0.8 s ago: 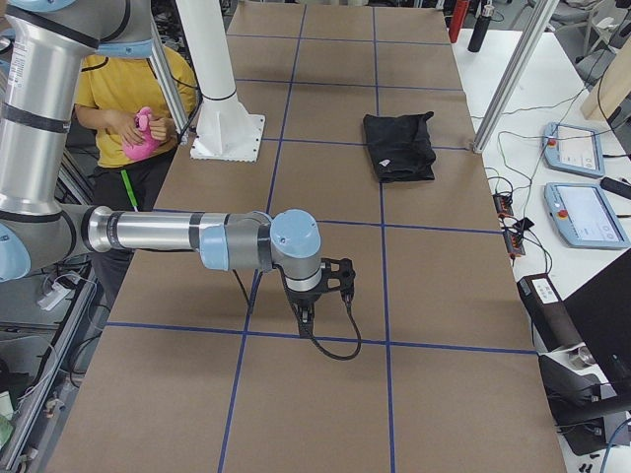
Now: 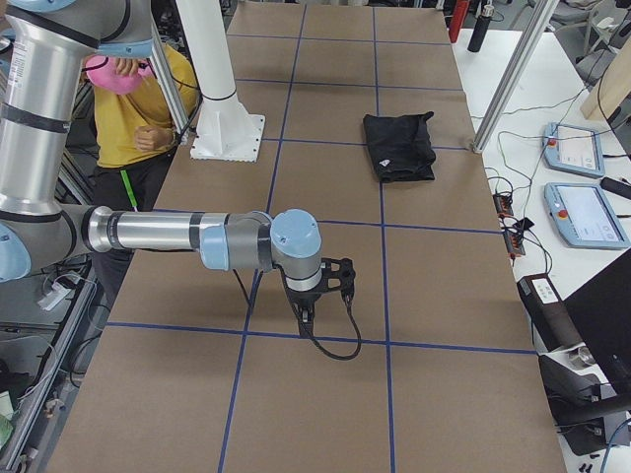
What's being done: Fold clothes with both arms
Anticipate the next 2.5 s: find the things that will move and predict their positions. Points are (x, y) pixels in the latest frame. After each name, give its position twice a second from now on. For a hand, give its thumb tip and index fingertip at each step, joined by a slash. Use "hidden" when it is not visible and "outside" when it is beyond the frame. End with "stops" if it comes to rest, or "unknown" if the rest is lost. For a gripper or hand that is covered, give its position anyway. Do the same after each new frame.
hand on the right: (138, 128)/(136, 134) (129, 152)/(125, 160) (121, 175)/(115, 183) (124, 179)/(118, 185) (128, 183)/(121, 186) (129, 184)/(121, 187)

